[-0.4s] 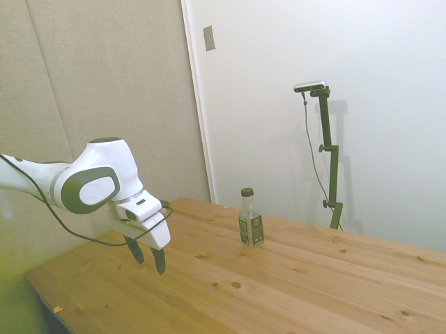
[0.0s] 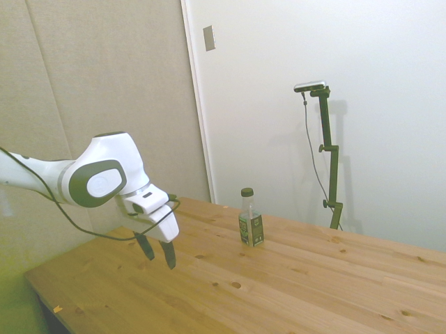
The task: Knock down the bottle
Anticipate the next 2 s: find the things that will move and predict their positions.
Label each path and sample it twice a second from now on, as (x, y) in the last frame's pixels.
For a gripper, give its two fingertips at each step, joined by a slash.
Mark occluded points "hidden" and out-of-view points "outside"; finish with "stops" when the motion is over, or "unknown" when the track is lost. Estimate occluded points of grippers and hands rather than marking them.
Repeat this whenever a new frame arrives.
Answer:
robot gripper: (152, 260)/(172, 269) (189, 228)/(208, 235) (217, 214)/(229, 218) (234, 209)/(242, 211) (251, 204)/(255, 204)

